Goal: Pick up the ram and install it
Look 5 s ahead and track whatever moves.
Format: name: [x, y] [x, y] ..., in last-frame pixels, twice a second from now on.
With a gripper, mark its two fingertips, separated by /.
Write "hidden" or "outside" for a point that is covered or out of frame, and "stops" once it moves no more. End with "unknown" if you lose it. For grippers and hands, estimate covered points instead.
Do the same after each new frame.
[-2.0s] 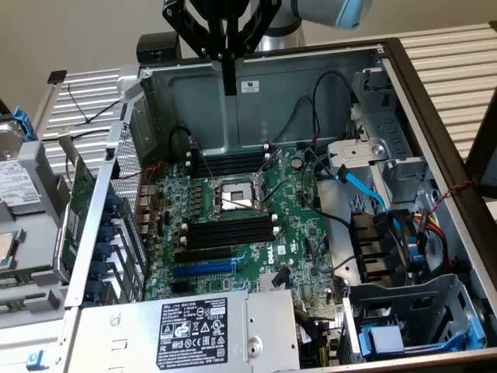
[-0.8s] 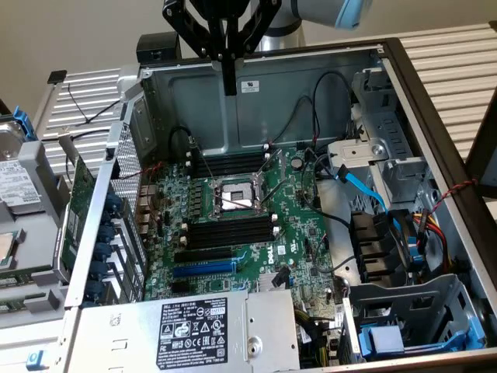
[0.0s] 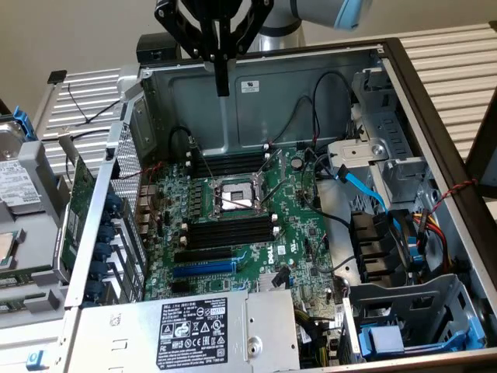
black robot gripper: [221, 96]/[227, 95] [204, 98]/[210, 97] [187, 100]/[193, 99] [170, 102]/[176, 102] [152, 105]/[158, 104] [134, 109]/[140, 107] [113, 115]/[120, 113] [98, 120]/[105, 118] [82, 125]/[89, 124] [64, 131]/[71, 129] [40, 137]/[47, 135]

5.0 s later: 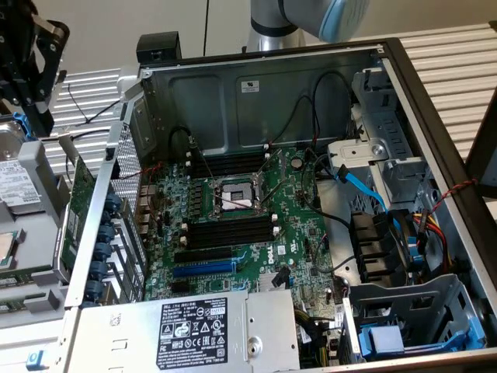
black robot gripper: [40, 137]/[47, 135] [20, 142]/[27, 141] [8, 145]/[15, 144] outside outside outside outside outside outside outside outside

